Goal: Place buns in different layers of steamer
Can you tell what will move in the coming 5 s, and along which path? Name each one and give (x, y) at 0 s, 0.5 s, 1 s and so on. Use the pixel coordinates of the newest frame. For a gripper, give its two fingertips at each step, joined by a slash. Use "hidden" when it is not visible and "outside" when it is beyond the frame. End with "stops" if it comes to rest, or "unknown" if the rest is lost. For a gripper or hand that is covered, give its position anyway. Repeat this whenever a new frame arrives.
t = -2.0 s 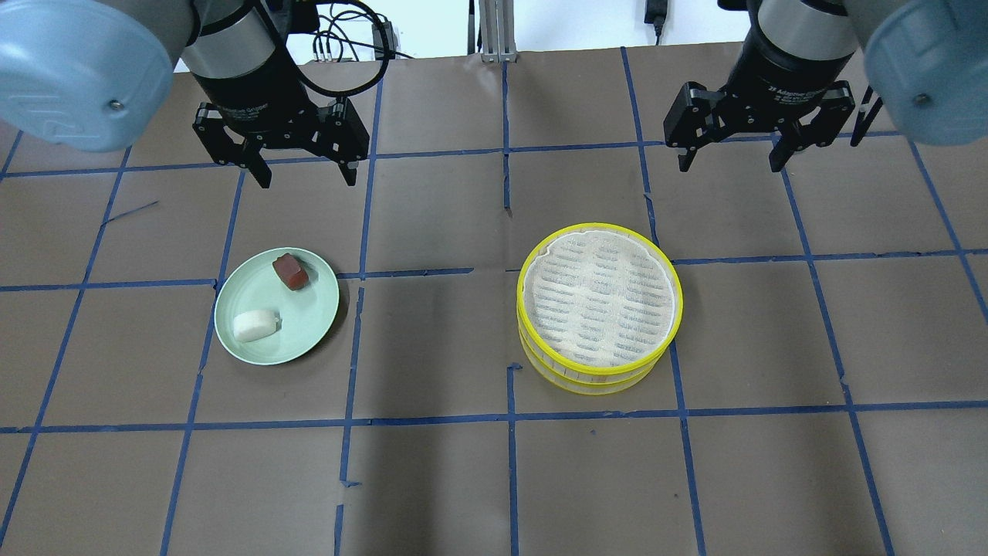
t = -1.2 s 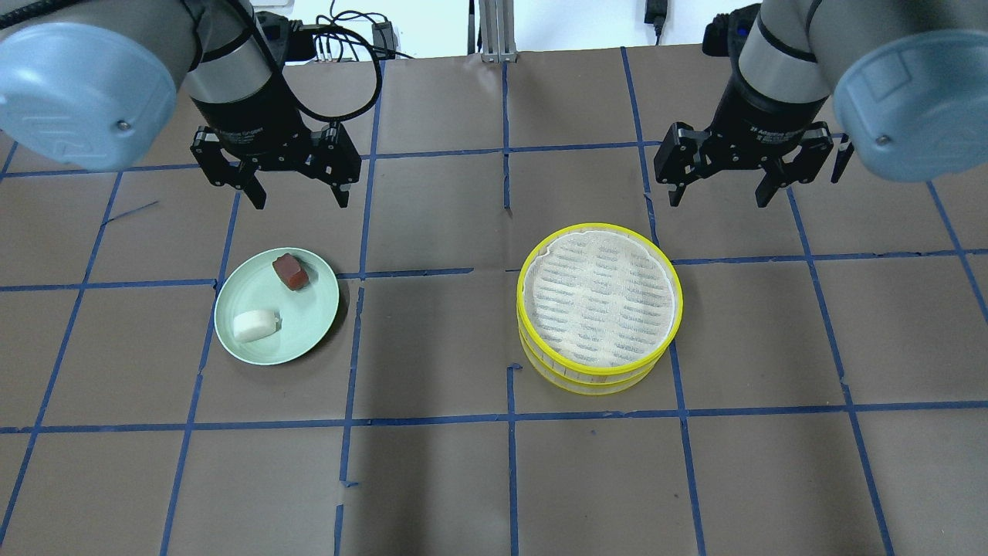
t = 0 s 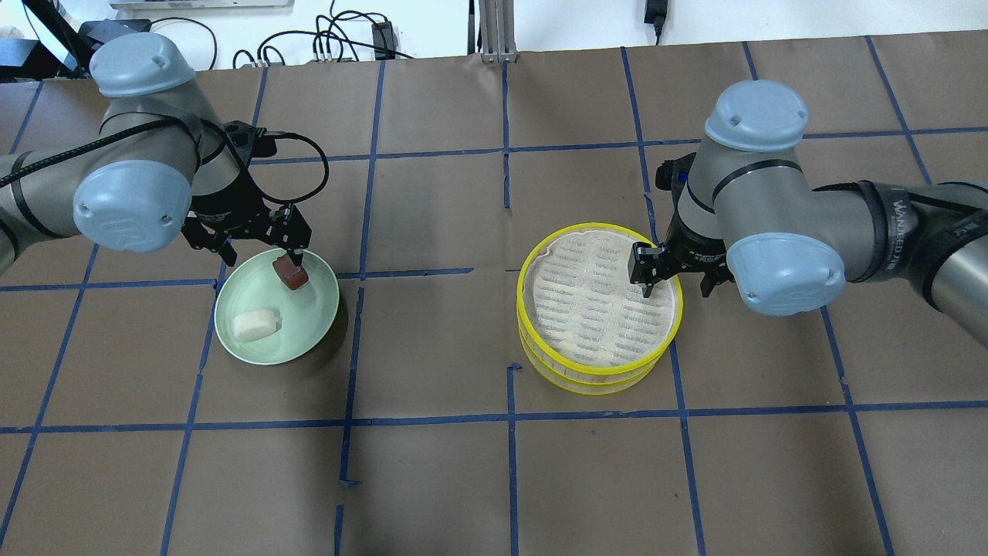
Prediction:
white bun: (255, 324) (255, 324) (255, 324) (255, 324) (254, 323) (250, 318) (271, 292) (425, 289) (547, 302) (579, 301) hidden
yellow-rimmed steamer layer: (599, 303) (596, 299) (599, 290) (626, 262) (653, 239) (675, 231) (714, 227) (757, 233) (766, 235) (749, 237) (713, 242)
robot's left gripper: (238, 262)/(298, 261) (230, 266)/(289, 267) (224, 286)/(280, 288) (223, 301)/(273, 311) (231, 316)/(274, 327) (240, 317)/(263, 323) (268, 290)/(273, 291) (418, 279)/(422, 279) (551, 294)/(555, 293) (555, 286)/(586, 277) (466, 255)/(523, 238)
robot's right gripper: (648, 289)/(704, 289) (666, 294)/(683, 294) (677, 285)/(682, 285) (702, 252)/(708, 252) (741, 226)/(747, 226) (756, 218)/(763, 217) (803, 213)/(810, 213) (852, 223)/(859, 223) (860, 224)/(868, 224) (854, 227)/(862, 227) (810, 238)/(817, 238)

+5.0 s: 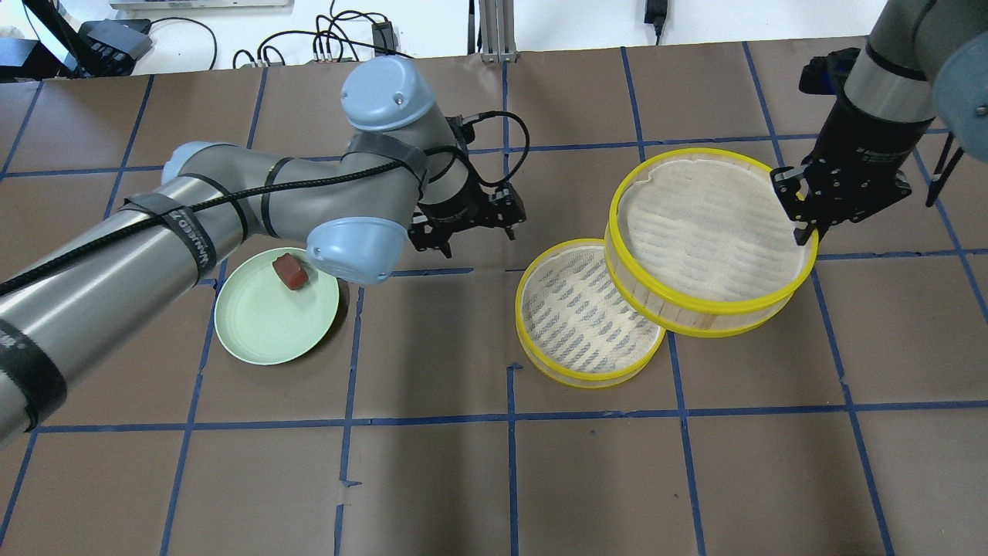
reddish-brown bun: (290, 272) (290, 272) (290, 272) (283, 264) (276, 256) (268, 241) (267, 237) (267, 236) (267, 236) (267, 236) (268, 227)
yellow-rimmed steamer layer: (710, 242) (644, 251) (613, 259) (610, 269) (608, 278) (602, 284) (599, 286) (595, 288) stops
robot's left gripper: (455, 253)/(512, 236) (325, 235)/(381, 224) (260, 268)/(312, 253) (268, 287)/(306, 275) (279, 272)/(285, 270) (268, 247)/(274, 246) stops
robot's right gripper: (804, 239)/(811, 239) (726, 251)/(733, 251) (697, 265)/(703, 266) (689, 273)/(695, 273) (688, 283)/(694, 284) (678, 288)/(684, 288) (676, 285)/(682, 286) (670, 292)/(676, 293) (669, 295)/(675, 296) (664, 299)/(670, 299) (670, 287)/(676, 287)

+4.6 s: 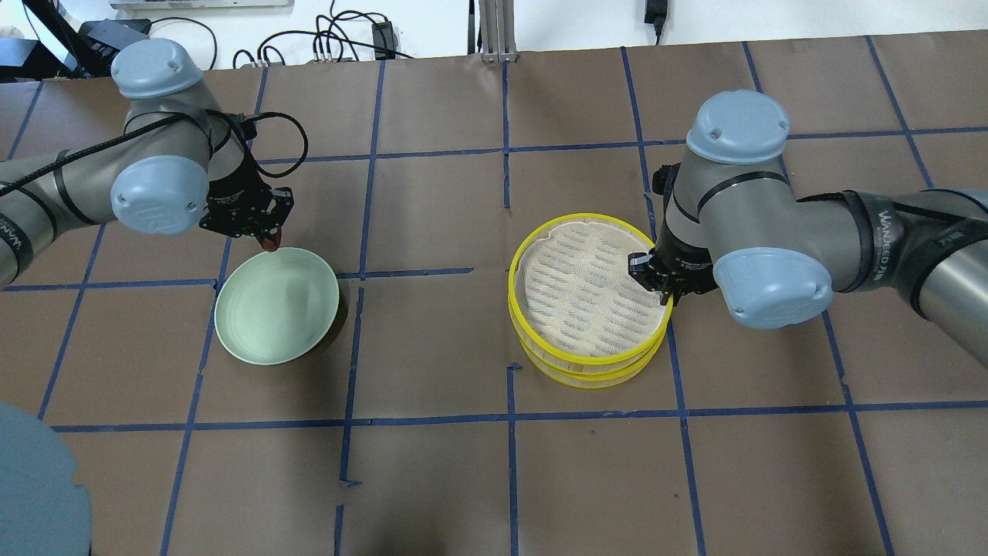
reddish-brown bun: (267, 236) (268, 225) (270, 214) (264, 205) (262, 202) (263, 202) (265, 201) (378, 224) (514, 257) (567, 275) (560, 290)
robot's left gripper: (268, 243)/(273, 242) (270, 241)/(275, 240) (276, 222)/(282, 221) (261, 209)/(267, 208) (261, 209)/(267, 209) (260, 209)/(267, 209) (264, 208)/(270, 207) (376, 227)/(382, 227) (538, 271)/(545, 270) (552, 269)/(589, 261) (487, 236)/(556, 218)
robot's right gripper: (666, 297)/(671, 298) (670, 289)/(676, 289) (670, 300)/(676, 300) (670, 301)/(676, 301) (674, 301)/(680, 301) (678, 298)/(684, 297) (667, 292)/(687, 291) (674, 237)/(740, 233) (728, 196)/(804, 193) (733, 184)/(815, 181) (730, 186)/(813, 183)

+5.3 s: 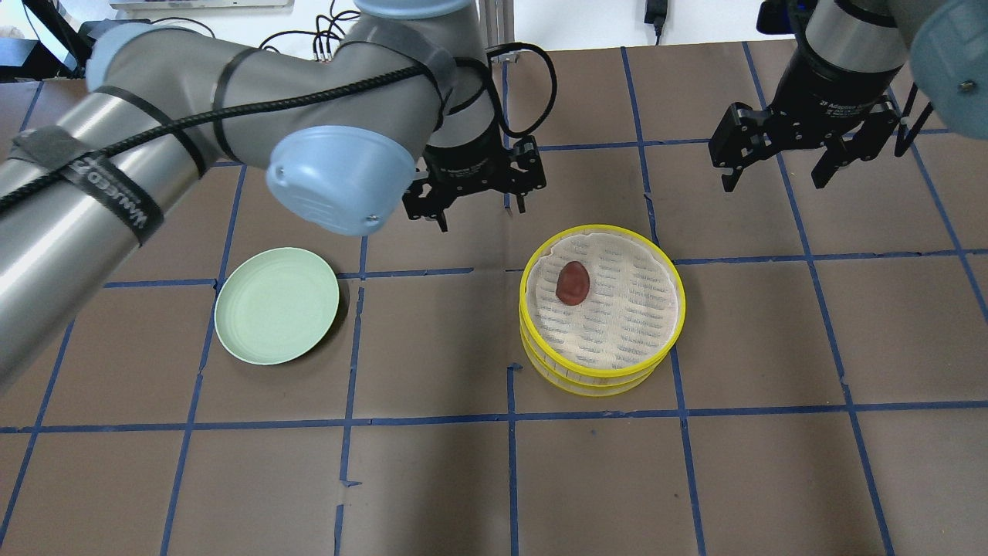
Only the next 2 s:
robot's left gripper: (444, 224)/(515, 207) (297, 200)/(375, 195) (242, 189)/(319, 187) stops

